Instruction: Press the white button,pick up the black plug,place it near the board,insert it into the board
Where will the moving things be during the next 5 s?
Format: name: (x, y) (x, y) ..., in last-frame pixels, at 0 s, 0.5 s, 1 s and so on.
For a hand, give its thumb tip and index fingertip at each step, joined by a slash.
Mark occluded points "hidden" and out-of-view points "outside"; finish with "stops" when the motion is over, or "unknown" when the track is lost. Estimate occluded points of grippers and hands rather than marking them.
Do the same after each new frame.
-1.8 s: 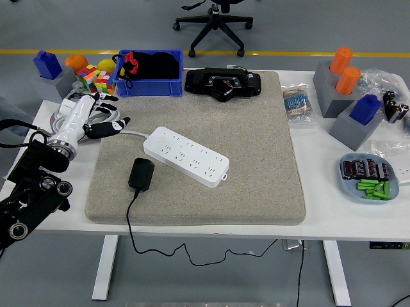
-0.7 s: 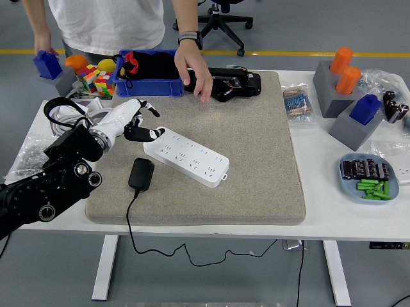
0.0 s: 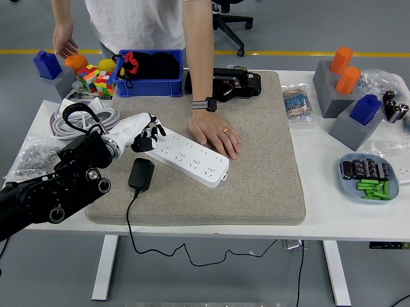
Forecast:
white and black robot hand: (155, 128)/(165, 136) (158, 130)/(167, 138) (158, 131)/(165, 139) (154, 131)/(161, 139) (154, 132)/(160, 140) (156, 123)/(164, 131) (156, 127)/(159, 122) (154, 149)/(143, 123) (156, 169)/(134, 138) (154, 182)/(131, 151) (155, 183)/(133, 152)
human hand on the left: (78, 47)/(76, 54) (105, 43)/(105, 46) (111, 42)/(110, 45) (111, 42)/(110, 45) (111, 43)/(110, 45) stops

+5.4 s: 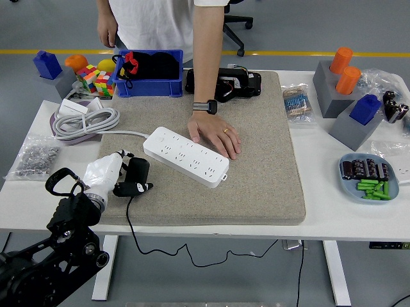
black plug adapter: (136, 173) (137, 169) (146, 160) (156, 150) (160, 147) (159, 146) (158, 147) (157, 149) (157, 149) stops
white and black robot hand: (152, 185)/(133, 155) (149, 180)/(133, 155) (156, 172)/(141, 149) (164, 164)/(151, 141) (167, 161)/(155, 138) (166, 159)/(155, 138) (166, 160)/(154, 138) (165, 162)/(151, 140) (164, 162)/(151, 140) (163, 163)/(150, 141) (163, 166)/(149, 141)

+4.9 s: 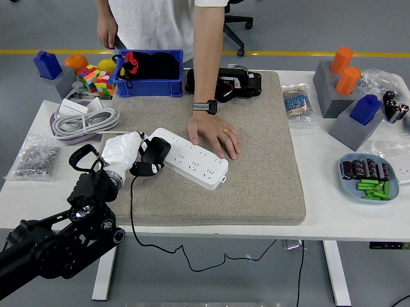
white and black robot hand: (163, 165)/(149, 142) (164, 168)/(150, 139) (166, 169)/(152, 131) (168, 168)/(151, 123) (172, 162)/(151, 119) (173, 160)/(157, 121) (170, 166)/(157, 136) (170, 168)/(156, 140) (173, 170)/(160, 141) (178, 168)/(168, 140) (182, 167)/(174, 139)

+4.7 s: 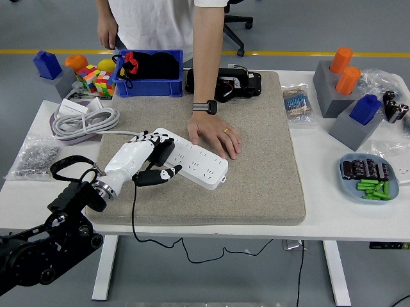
white and black robot hand: (181, 167)/(174, 139) (183, 166)/(175, 139) (184, 165)/(176, 140) (185, 155)/(177, 130) (172, 139)/(162, 115) (135, 115)/(120, 95) (97, 101)/(79, 84) (72, 94)/(51, 79) (60, 94)/(39, 80) (60, 100)/(37, 85) (60, 104)/(38, 90)
human hand with watch on the right: (195, 144)/(224, 158) (195, 144)/(224, 158) (195, 144)/(224, 158) (195, 144)/(224, 158) (201, 136)/(227, 151) (210, 125)/(231, 141) outside outside outside outside outside
human hand on the left: (112, 47)/(111, 49) (112, 47)/(111, 49) (112, 47)/(111, 49) (113, 47)/(112, 50) (103, 36)/(106, 39) (86, 19)/(95, 22) outside outside outside outside outside

